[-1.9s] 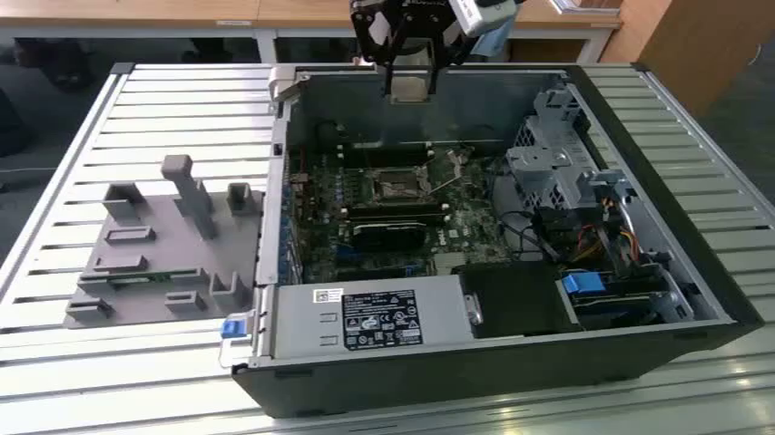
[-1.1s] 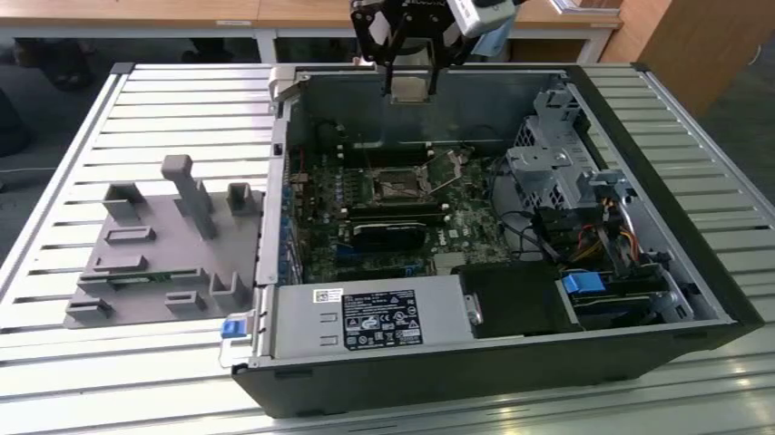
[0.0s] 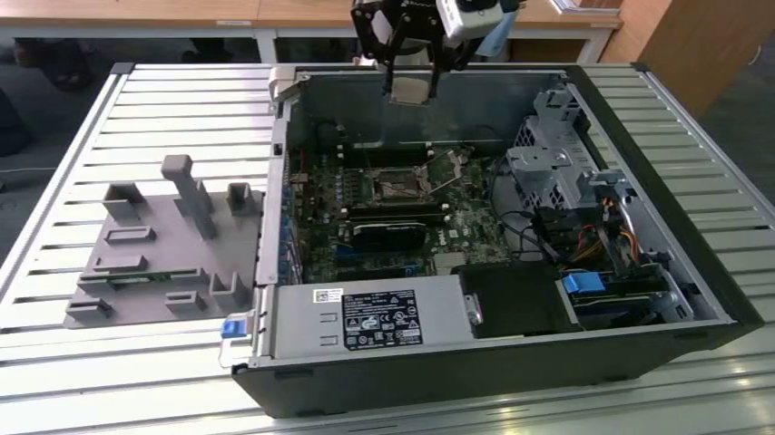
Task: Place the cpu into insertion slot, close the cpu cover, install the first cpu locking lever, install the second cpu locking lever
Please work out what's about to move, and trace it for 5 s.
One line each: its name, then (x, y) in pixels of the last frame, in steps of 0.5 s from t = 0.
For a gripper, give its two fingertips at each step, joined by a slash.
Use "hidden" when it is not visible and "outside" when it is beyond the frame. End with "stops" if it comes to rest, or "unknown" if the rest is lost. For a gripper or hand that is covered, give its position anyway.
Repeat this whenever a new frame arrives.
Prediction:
gripper: (430, 96)/(392, 91) (430, 98)/(394, 91) (431, 100)/(395, 91) (432, 102)/(397, 92) (432, 104)/(398, 92) (432, 105)/(399, 92) (432, 105)/(400, 91) (433, 107)/(402, 92) stops

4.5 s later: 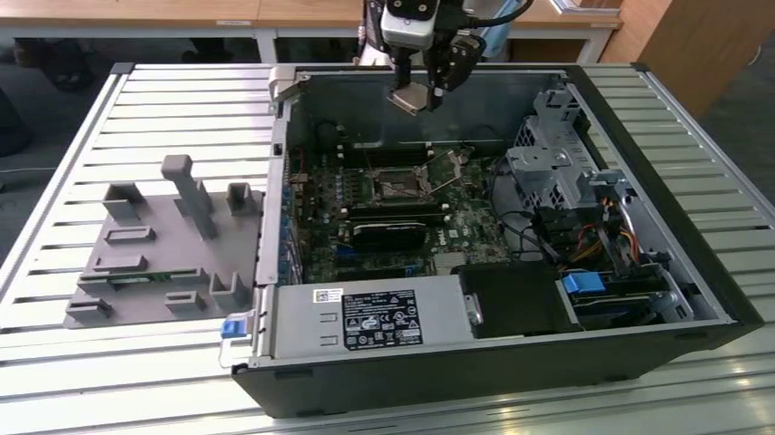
square silver CPU: (413, 98) (413, 99) (413, 100) (413, 101) (413, 102) (413, 103) (414, 104) (414, 105) (413, 107) (413, 111) (413, 115)
gripper: (433, 110)/(405, 92) (432, 112)/(407, 93) (432, 113)/(409, 93) (431, 115)/(411, 94) (431, 117)/(413, 95) (430, 118)/(415, 96) (429, 120)/(416, 97) (428, 121)/(417, 98) (426, 124)/(416, 101) (425, 129)/(417, 106) (424, 132)/(416, 109)

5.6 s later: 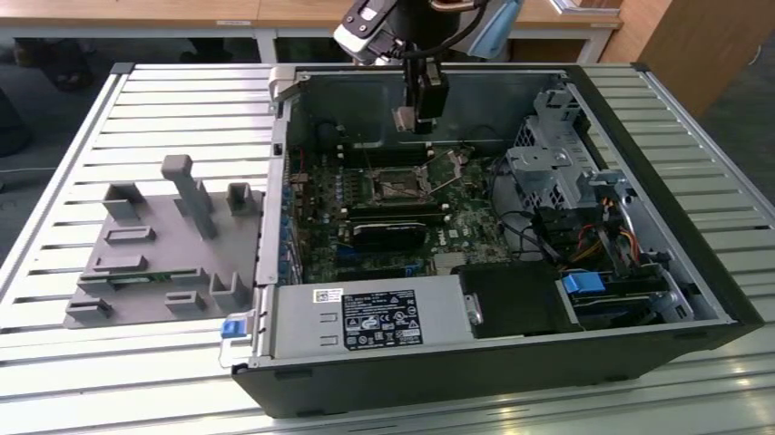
square silver CPU: (412, 118) (412, 121) (411, 125) (411, 129) (411, 131) (411, 134) (411, 138) (410, 142) (409, 146) (409, 150) (408, 154)
gripper: (422, 135)/(416, 112) (422, 138)/(415, 115) (421, 142)/(414, 119) (420, 145)/(414, 122) (420, 148)/(413, 125) (420, 150)/(414, 127) (420, 154)/(413, 131) (419, 159)/(412, 136) (418, 163)/(412, 141) (417, 168)/(411, 145) (416, 171)/(410, 149)

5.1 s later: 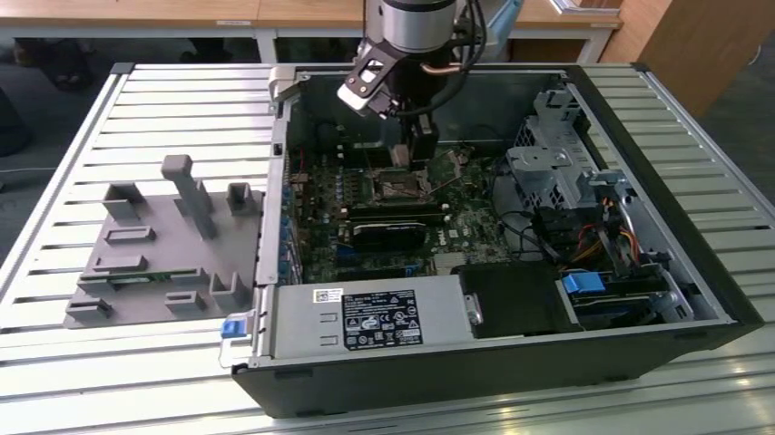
square silver CPU: (408, 155) (407, 159) (406, 162) (405, 164) (404, 167) (404, 169) (403, 172) (402, 175) (401, 178) stops
gripper: (416, 172)/(410, 150) (415, 175)/(409, 153) (414, 178)/(409, 156) (413, 181)/(407, 159) (412, 183)/(407, 161) (411, 186)/(406, 164) (409, 188)/(404, 167) (408, 191)/(403, 170) (406, 194)/(402, 173) stops

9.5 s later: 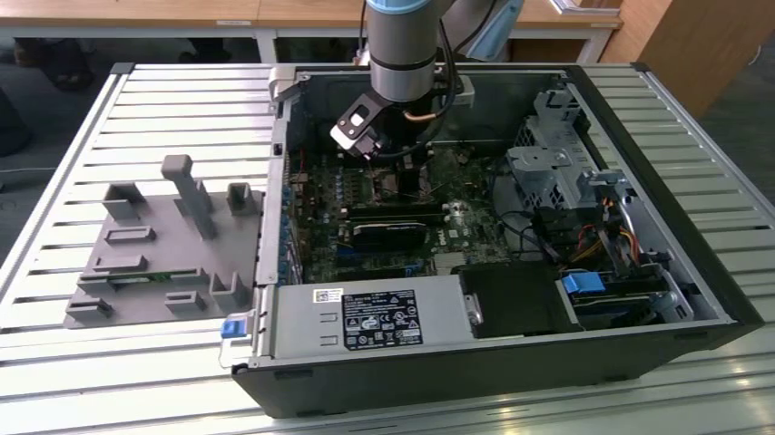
gripper: (404, 200)/(400, 173) (404, 200)/(400, 172) (404, 199)/(399, 172) (404, 199)/(400, 171) (405, 195)/(400, 168) (405, 193)/(400, 168) (404, 190)/(401, 174) (403, 184)/(402, 179) stops

